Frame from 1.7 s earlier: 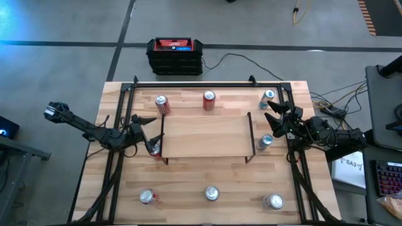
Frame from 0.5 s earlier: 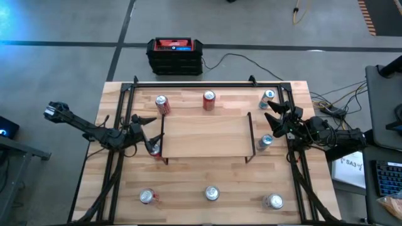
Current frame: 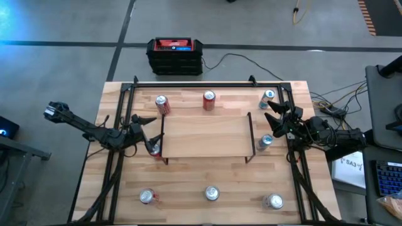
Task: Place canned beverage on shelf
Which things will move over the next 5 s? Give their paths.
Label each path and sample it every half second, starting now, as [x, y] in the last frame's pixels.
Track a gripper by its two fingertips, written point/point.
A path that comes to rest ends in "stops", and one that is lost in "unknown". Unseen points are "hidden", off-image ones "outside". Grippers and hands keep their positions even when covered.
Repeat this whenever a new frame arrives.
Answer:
robot's left gripper: [156, 118]/[164, 132] [156, 118]/[164, 132] [156, 118]/[164, 132] [155, 116]/[163, 130] [152, 112]/[161, 125] [139, 100]/[152, 110] [128, 96]/[141, 102] [140, 98]/[154, 106] [146, 88]/[159, 94] [154, 89]/[166, 95] [154, 92]/[167, 97]

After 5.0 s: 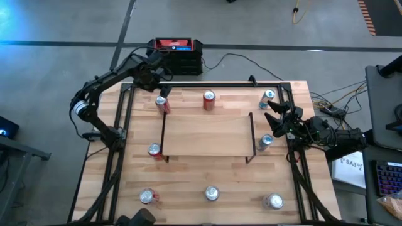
robot's left gripper: [154, 92]/[167, 97] [159, 88]/[171, 93] [158, 90]/[170, 95] [152, 93]/[165, 99] [157, 96]/[169, 101] [152, 93]/[164, 99] [156, 92]/[168, 98] [155, 94]/[168, 101] [156, 97]/[168, 104] [156, 97]/[168, 104] [155, 101]/[167, 107]

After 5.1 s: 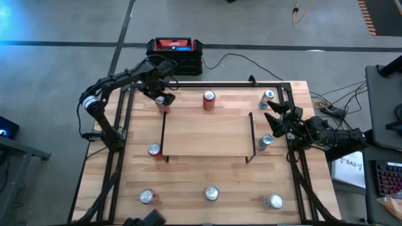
red soda can with white lettering: [163, 105] [164, 105] [166, 103] [167, 102] [168, 101] [166, 104] [155, 117] [144, 130] [139, 145] [142, 153] [147, 160]
robot's left gripper: [156, 100]/[166, 106] [158, 100]/[167, 105] [159, 96]/[169, 101] [161, 94]/[171, 99] [163, 93]/[172, 98] [163, 94]/[172, 98] [150, 101]/[159, 105] [137, 122]/[147, 123] [134, 138]/[144, 140] [137, 153]/[149, 155] [141, 159]/[153, 161]

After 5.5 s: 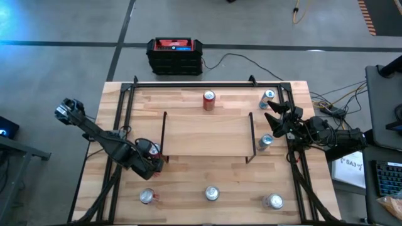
robot's left gripper: [147, 162]/[158, 165] [145, 163]/[158, 167] [145, 151]/[157, 154] [156, 105]/[168, 112] [190, 82]/[196, 92] [204, 81]/[209, 91] [210, 84]/[213, 95] [210, 88]/[212, 98] [209, 91]/[211, 101] stops

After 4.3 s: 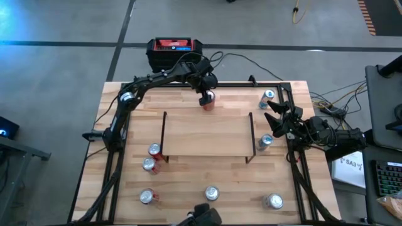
orange-red soda can: [209, 101] [209, 102] [208, 103] [207, 101] [202, 102] [193, 109] [189, 120] [190, 124] [190, 127] stops
robot's left gripper: [209, 92]/[211, 102] [209, 93]/[211, 101] [208, 93]/[210, 100] [209, 87]/[211, 95] [204, 85]/[207, 94] [191, 93]/[194, 103] [191, 110]/[194, 121] [191, 114]/[196, 123] [188, 115]/[194, 125] [186, 117]/[195, 125] [184, 117]/[195, 122]

